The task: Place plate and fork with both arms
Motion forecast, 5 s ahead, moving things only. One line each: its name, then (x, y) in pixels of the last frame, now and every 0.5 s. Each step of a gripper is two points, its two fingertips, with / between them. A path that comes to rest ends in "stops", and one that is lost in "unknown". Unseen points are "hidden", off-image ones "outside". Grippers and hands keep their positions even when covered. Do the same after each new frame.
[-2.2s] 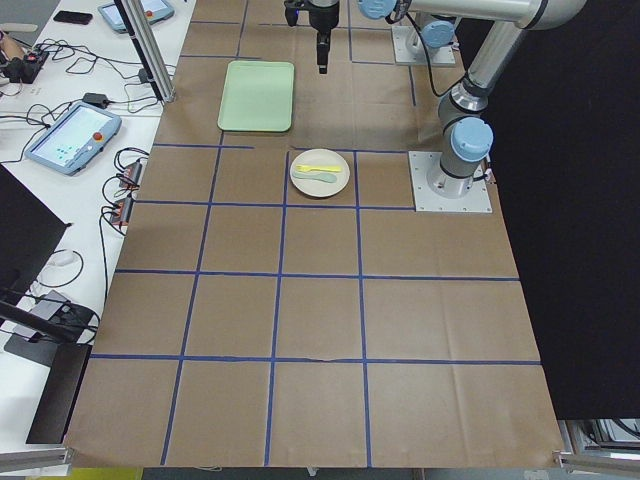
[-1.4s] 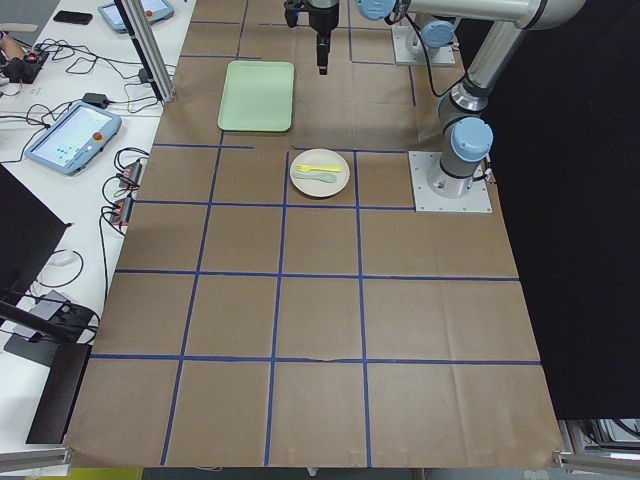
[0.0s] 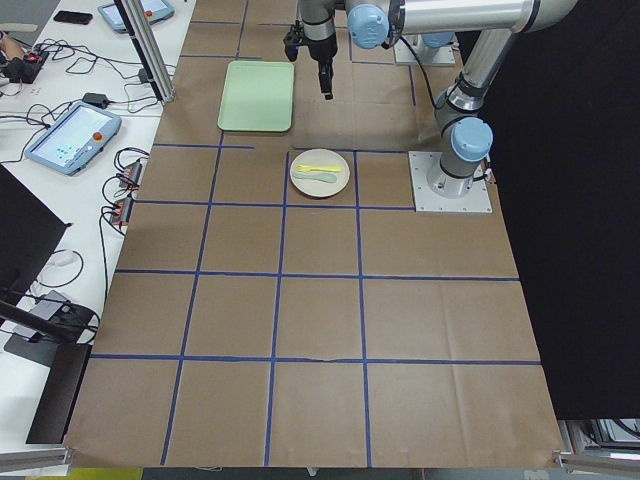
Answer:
round white plate: (320, 173) (320, 173) (320, 173) (320, 173) (320, 173) (320, 173) (320, 173) (319, 173) (318, 172) (315, 168) (308, 160)
yellow fork: (319, 168) (319, 168) (319, 168) (319, 168) (319, 168) (319, 168) (319, 168) (318, 168) (317, 168) (314, 164) (307, 156)
pale green spoon: (316, 177) (316, 177) (316, 177) (316, 177) (316, 177) (316, 177) (316, 177) (315, 177) (314, 176) (311, 172) (304, 164)
robot's left gripper: (329, 96)/(329, 75) (330, 135)/(331, 112) (322, 177)/(325, 154) (314, 204)/(319, 180) (312, 210)/(318, 187) (315, 205)/(318, 190) (316, 203)/(318, 193) (317, 202)/(318, 195) (316, 197)/(317, 195) (313, 193)/(313, 192) (304, 180)/(304, 179)

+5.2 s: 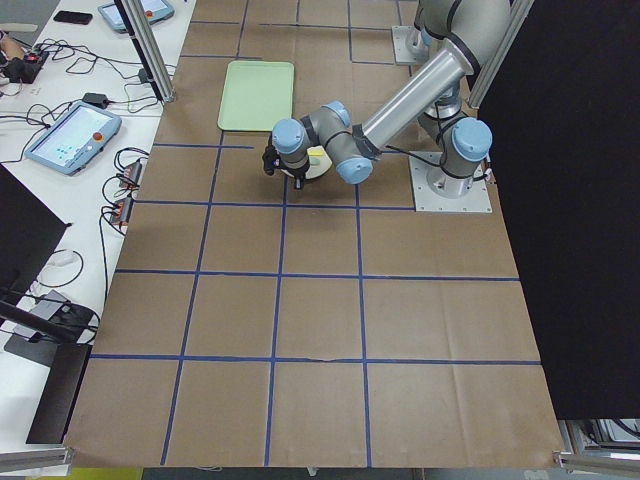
round white plate: (305, 157) hidden hidden hidden hidden hidden (254, 96) stops
yellow fork: (304, 153) hidden hidden hidden hidden hidden hidden (254, 93) stops
pale green spoon: (301, 161) hidden hidden hidden hidden hidden hidden (251, 99) stops
robot's left gripper: (298, 169)/(298, 168) (282, 143)/(282, 143) (266, 128)/(267, 127) (248, 114)/(248, 113) (248, 113)/(248, 112) (252, 115)/(252, 114) (253, 117)/(253, 113) (260, 109)/(262, 92) (280, 81)/(283, 61) (313, 57)/(317, 37) (345, 60)/(346, 41)

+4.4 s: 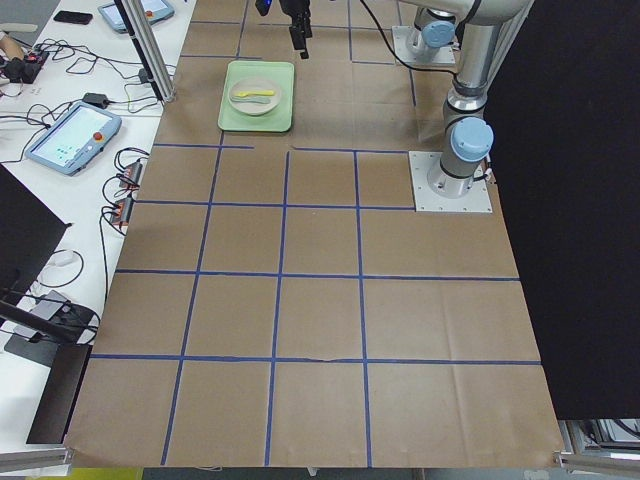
robot's left gripper: (305, 60)/(308, 40) (344, 59)/(346, 39) (331, 67)/(333, 48) (325, 64)/(327, 46) (326, 62)/(332, 44) stops
robot's right gripper: outside outside (262, 28)/(262, 13) (253, 60)/(253, 45) (255, 73)/(256, 59) (259, 80)/(259, 71) (261, 84)/(261, 77) (259, 88)/(260, 82) (258, 92)/(258, 85) stops

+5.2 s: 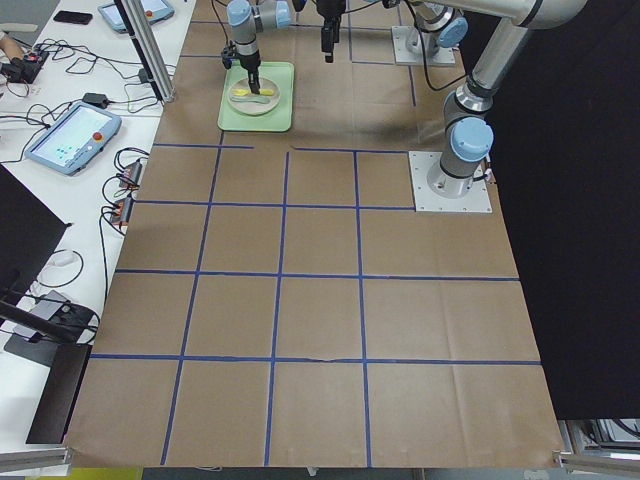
yellow fork: (254, 93) (254, 93) (254, 93) (253, 92) (253, 86) (256, 77) (261, 69) (263, 66) (262, 69) stops
robot's right gripper: (257, 95)/(258, 88) (258, 95)/(258, 89) (258, 95)/(258, 89) (258, 94)/(258, 91) (257, 90)/(257, 87) (262, 75)/(262, 72) (270, 61)/(270, 58) (266, 72)/(267, 69) (264, 74)/(264, 71) (262, 66)/(264, 55) (276, 26)/(277, 12)

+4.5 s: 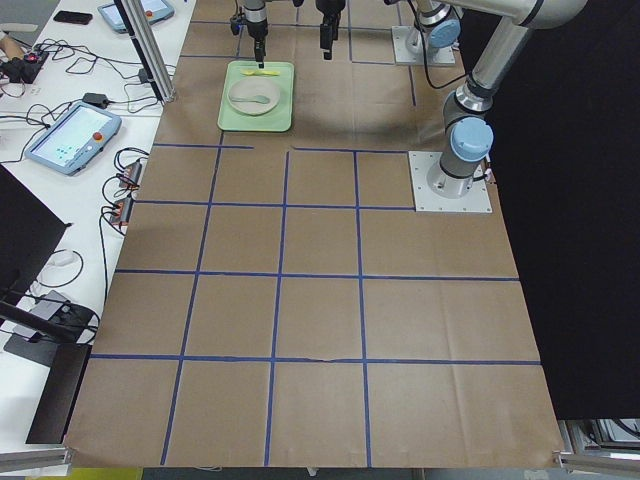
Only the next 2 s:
robot's right gripper: (262, 65)/(264, 54) (277, 24)/(278, 10) outside outside outside

